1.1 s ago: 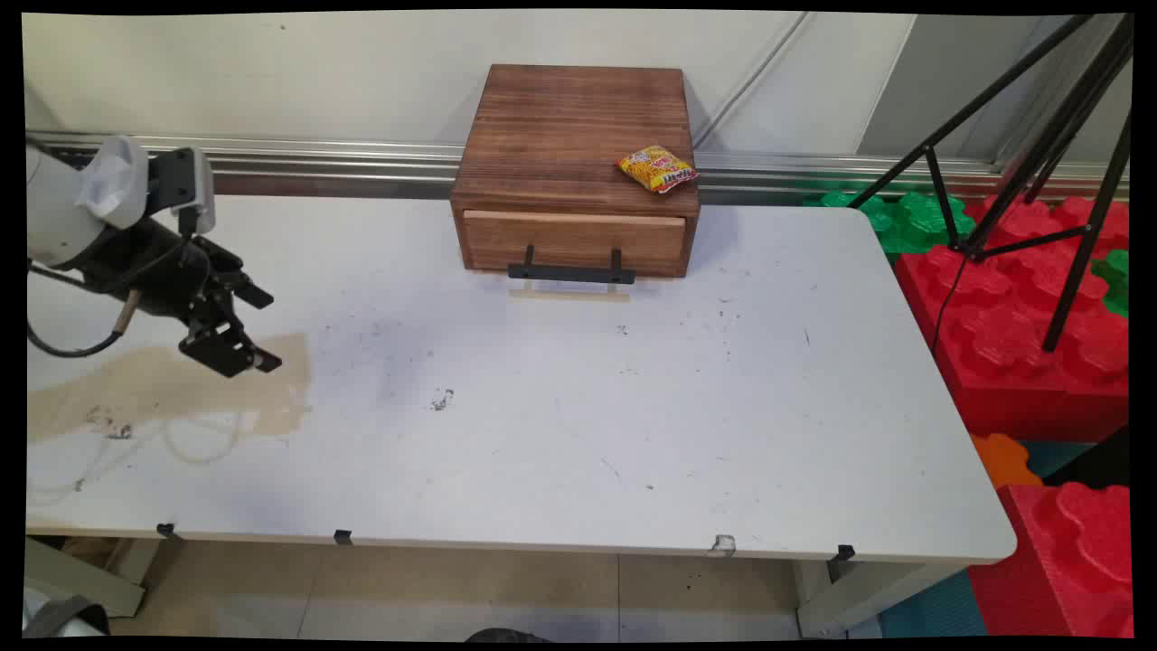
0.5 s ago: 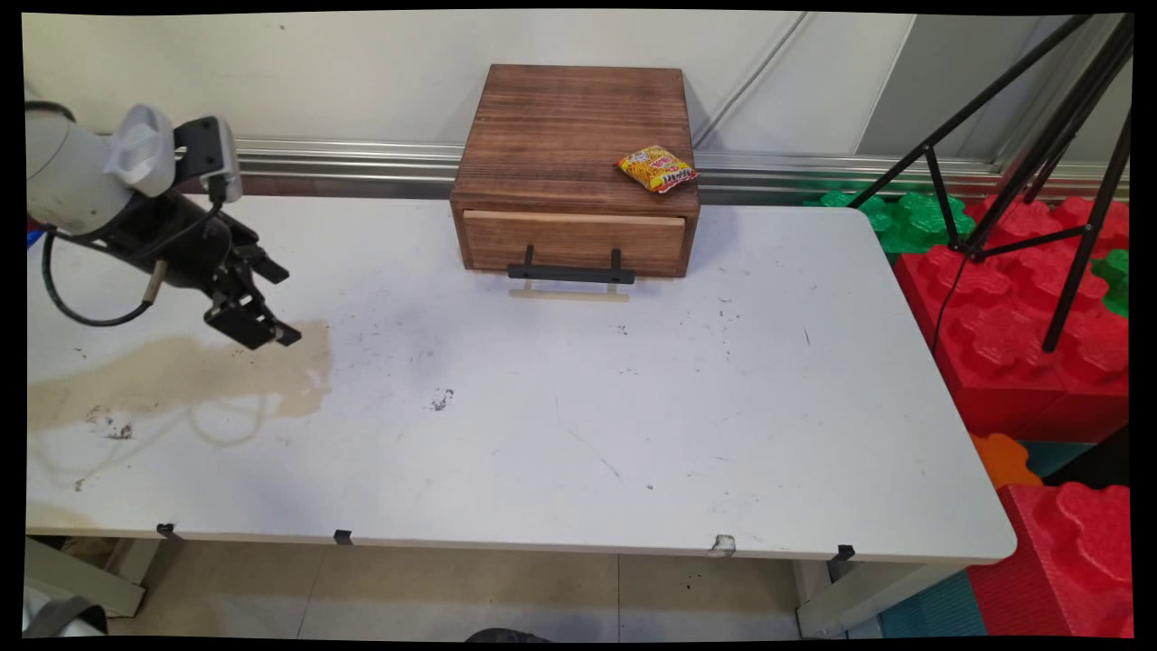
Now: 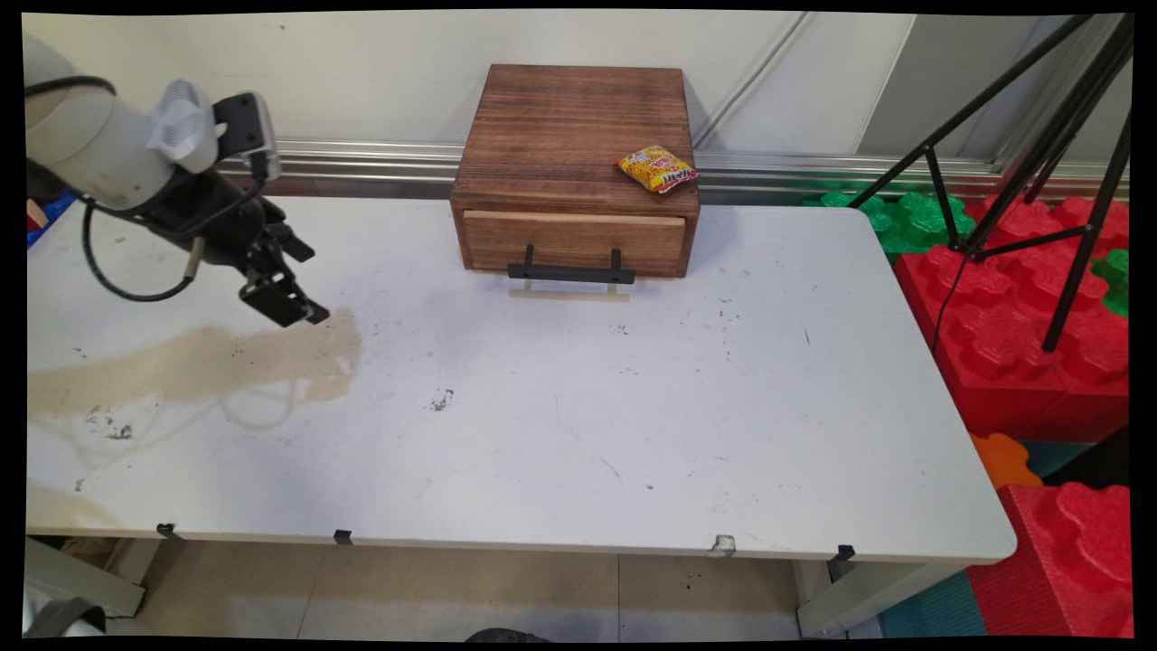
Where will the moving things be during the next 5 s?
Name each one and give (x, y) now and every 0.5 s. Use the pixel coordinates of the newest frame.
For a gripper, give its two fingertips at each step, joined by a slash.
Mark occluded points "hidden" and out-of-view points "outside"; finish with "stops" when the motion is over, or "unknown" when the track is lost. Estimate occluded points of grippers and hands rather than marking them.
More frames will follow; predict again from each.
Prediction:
robot gripper: (325, 316)/(311, 255) (351, 306)/(337, 246) (389, 299)/(373, 238) (427, 297)/(407, 235) (455, 298)/(434, 237) (484, 297)/(461, 237) (513, 297)/(490, 239) (538, 297)/(516, 241) (552, 304)/(533, 250) (564, 314)/(544, 260) (574, 325)/(554, 270)

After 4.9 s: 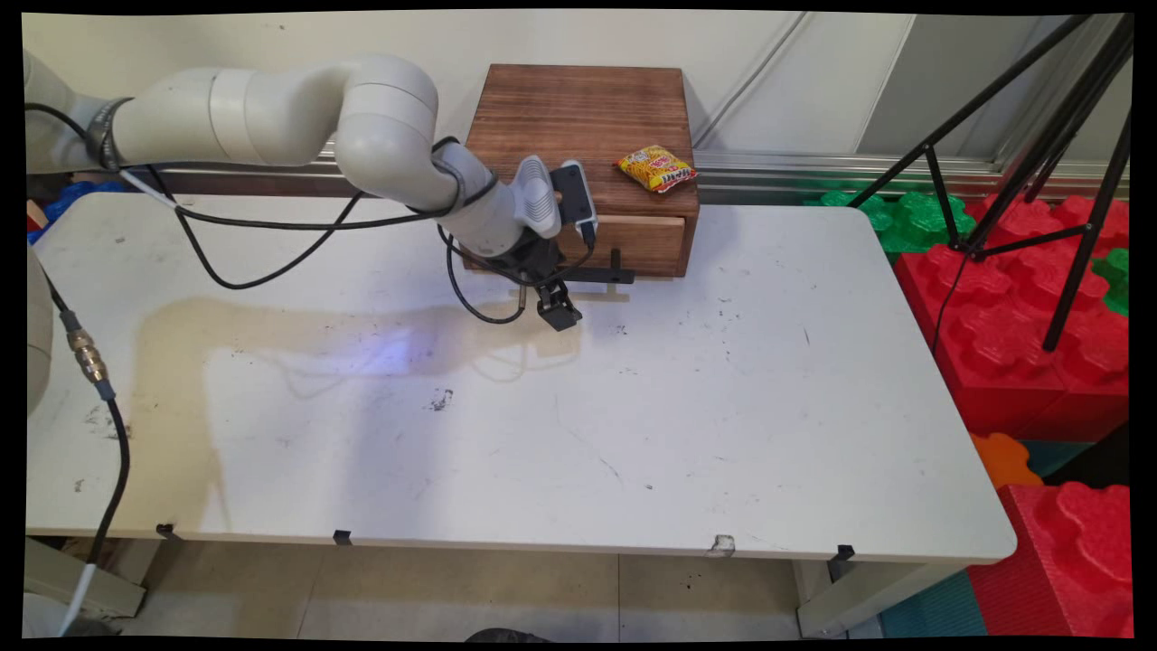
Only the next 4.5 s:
wooden drawer with black handle: (575, 231) (575, 235) (575, 240) (575, 249) (574, 258) (573, 268) (573, 279) (572, 290) (571, 301) (571, 311)
blue box: hidden hidden hidden hidden hidden (560, 257) (558, 274) (556, 288) (554, 303) (552, 319)
black and orange snack packet: hidden hidden hidden hidden hidden (611, 222) (610, 235) (609, 249) (609, 262) (609, 276)
robot gripper: (573, 322)/(553, 268) (577, 334)/(555, 276) (578, 345)/(555, 286) (575, 361)/(552, 301) (570, 382)/(549, 321) (564, 406)/(545, 342) (557, 433)/(540, 364) (550, 456)/(535, 386) (545, 481)/(531, 407) (539, 507)/(526, 427)

